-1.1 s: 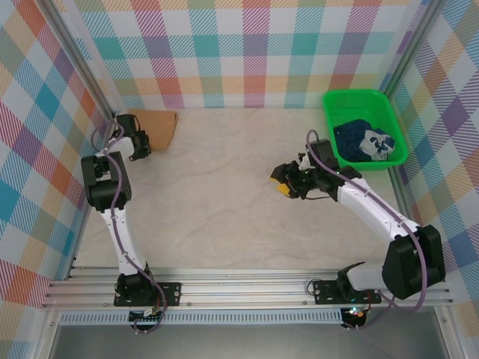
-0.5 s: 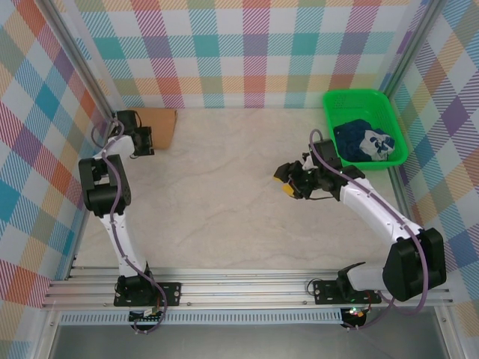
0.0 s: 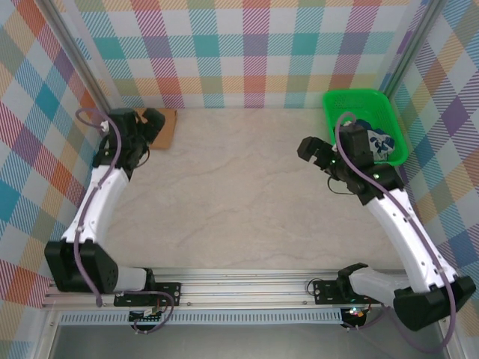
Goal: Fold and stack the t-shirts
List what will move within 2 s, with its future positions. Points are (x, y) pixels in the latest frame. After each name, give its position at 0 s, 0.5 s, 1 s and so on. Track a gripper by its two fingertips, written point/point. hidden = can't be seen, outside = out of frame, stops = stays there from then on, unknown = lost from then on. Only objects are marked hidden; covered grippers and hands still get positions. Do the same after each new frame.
robot's left gripper: (143, 140)/(158, 117) (129, 206)/(155, 195) (139, 197)/(165, 191) (141, 184)/(166, 177) (145, 180)/(170, 175)
robot's right gripper: (305, 147)/(330, 160) (327, 198)/(355, 203) (323, 189)/(349, 192) (322, 174)/(347, 177) (321, 171)/(347, 173)

